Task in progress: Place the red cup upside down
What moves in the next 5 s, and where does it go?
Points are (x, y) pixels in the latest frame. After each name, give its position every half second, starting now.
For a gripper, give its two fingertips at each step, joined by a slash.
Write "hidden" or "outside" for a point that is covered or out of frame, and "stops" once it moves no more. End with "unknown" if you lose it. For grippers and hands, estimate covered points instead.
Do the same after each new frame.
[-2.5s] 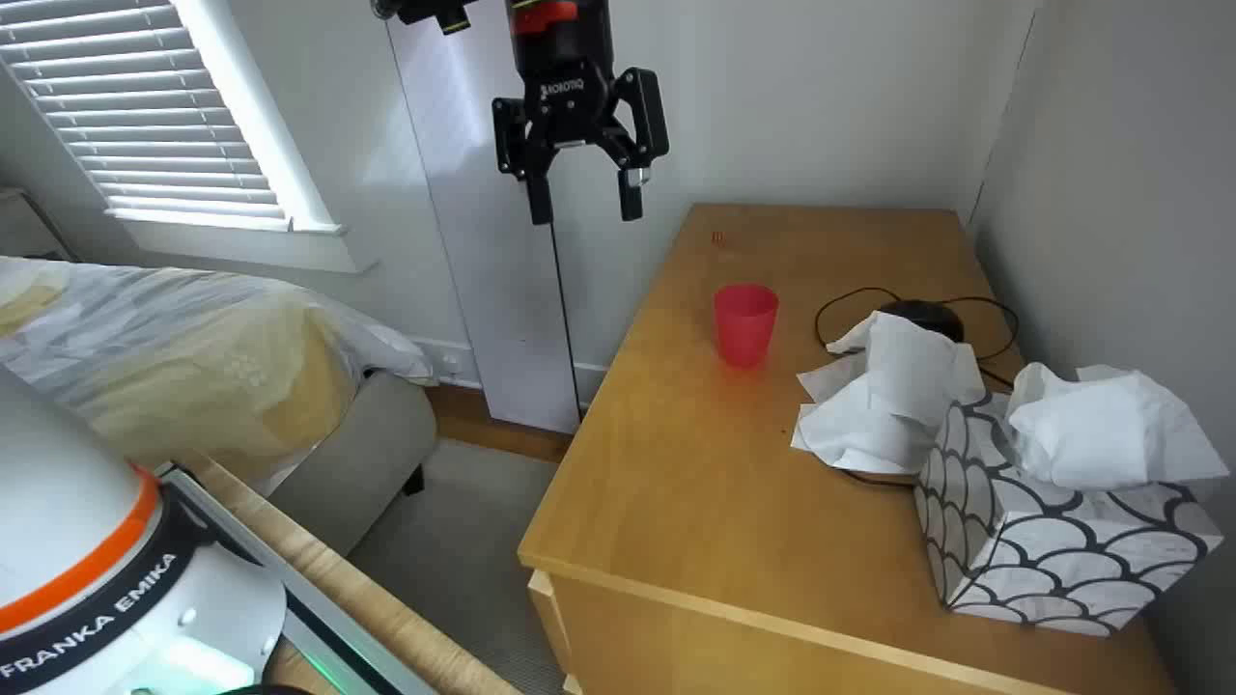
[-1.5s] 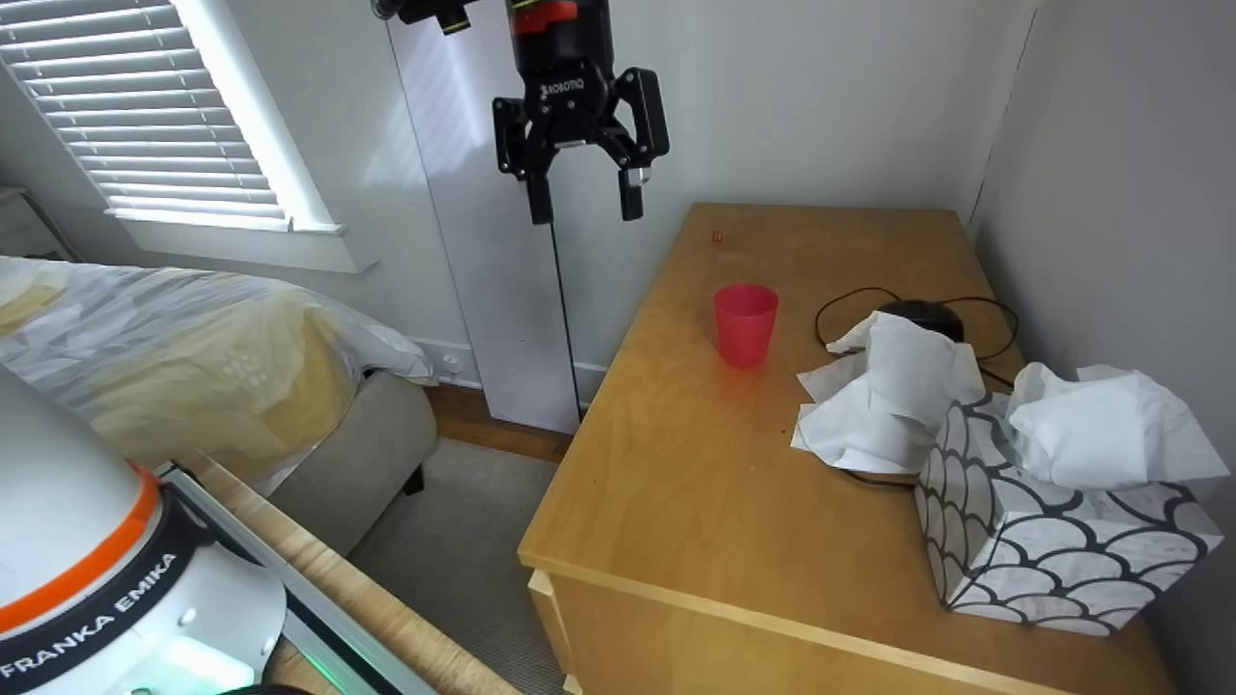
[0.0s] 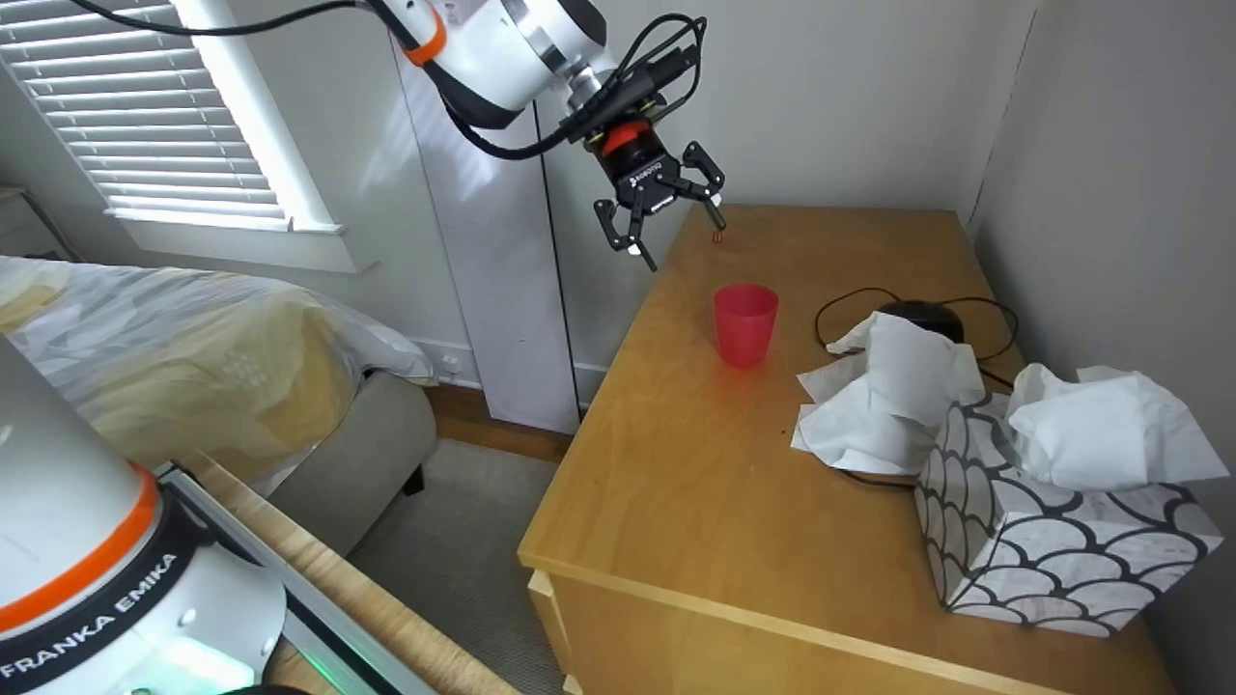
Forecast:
red plastic cup: (745, 324) (745, 324) (745, 324) (745, 325) (745, 326) (745, 326) (745, 326) (739, 316) (702, 267) (674, 201) (702, 198)
gripper: (722, 227)/(659, 266) (730, 234)/(670, 274) (745, 253)/(685, 289) (749, 285)/(691, 318) (761, 299)/(704, 331) (777, 303)/(719, 335) (783, 320)/(723, 349) (781, 333)/(736, 354) (730, 292)/(686, 307) (695, 210)/(649, 220) (726, 218)/(682, 224)

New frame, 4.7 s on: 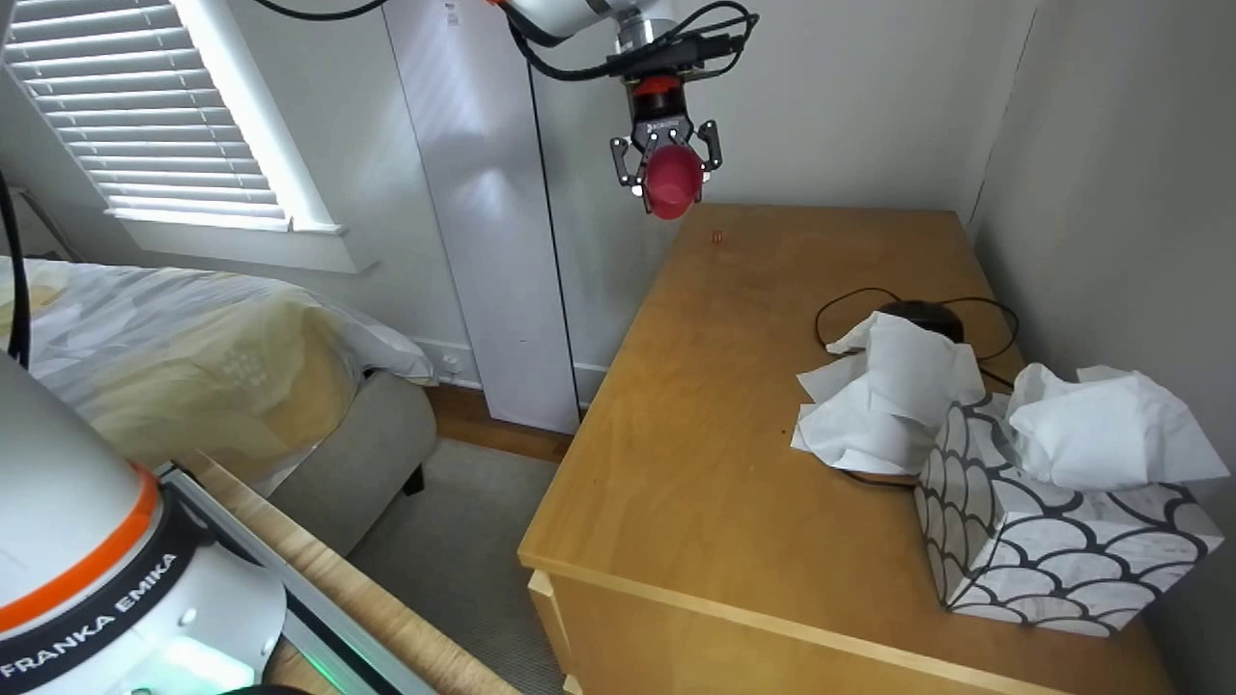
red plastic cup: (672, 181) (717, 207) (720, 210) (735, 239) (747, 259) (745, 259) (742, 261) (753, 261) stops
gripper: (700, 205)/(655, 214) (740, 223)/(697, 229) (742, 222)/(699, 228) (760, 250)/(719, 255) (769, 265)/(729, 269) (767, 256)/(713, 260) (759, 241)/(705, 249) (766, 233)/(713, 251) (770, 233)/(722, 256) (767, 243)/(728, 264) (769, 252)/(737, 271)

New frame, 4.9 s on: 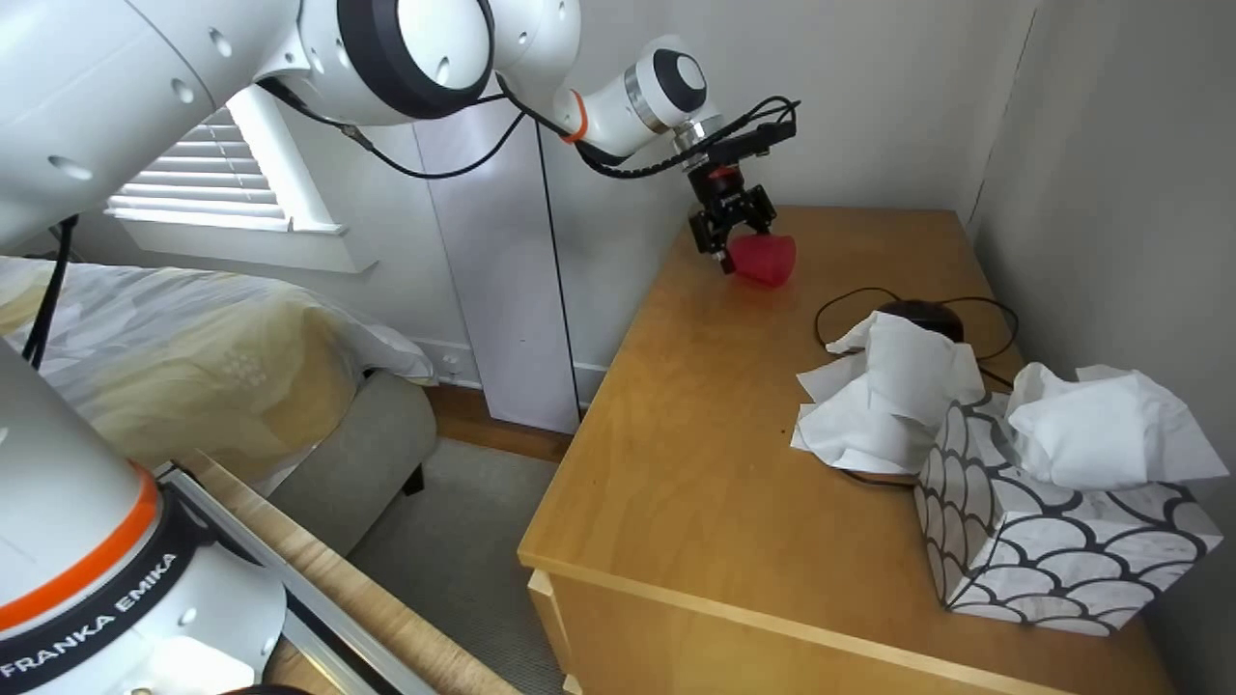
red plastic cup: (763, 259) (758, 252) (736, 201) (729, 172) (725, 175) (717, 173) (713, 170) (712, 185) (710, 200) stops
gripper: (770, 251)/(735, 271) (762, 249)/(738, 264) (742, 198)/(712, 210) (739, 164)/(703, 170) (735, 175)/(698, 177) (724, 173)/(691, 176) (723, 162)/(691, 166) (719, 184)/(691, 190) (717, 193)/(689, 199) stops

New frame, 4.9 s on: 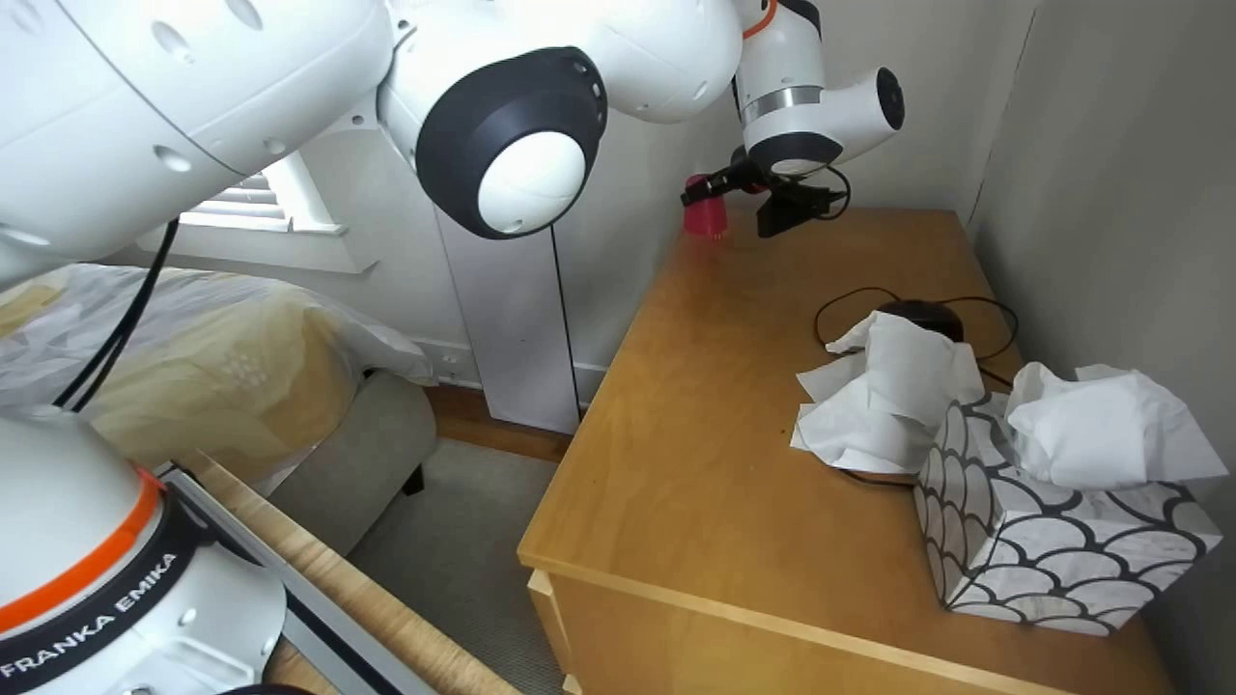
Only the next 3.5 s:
gripper: (711, 196)/(685, 205) (715, 190)/(689, 202) (718, 200)/(692, 213) (719, 210)/(693, 223) (727, 194)/(692, 212) (738, 141)/(700, 157) (760, 93)/(715, 105) (781, 63)/(729, 74)

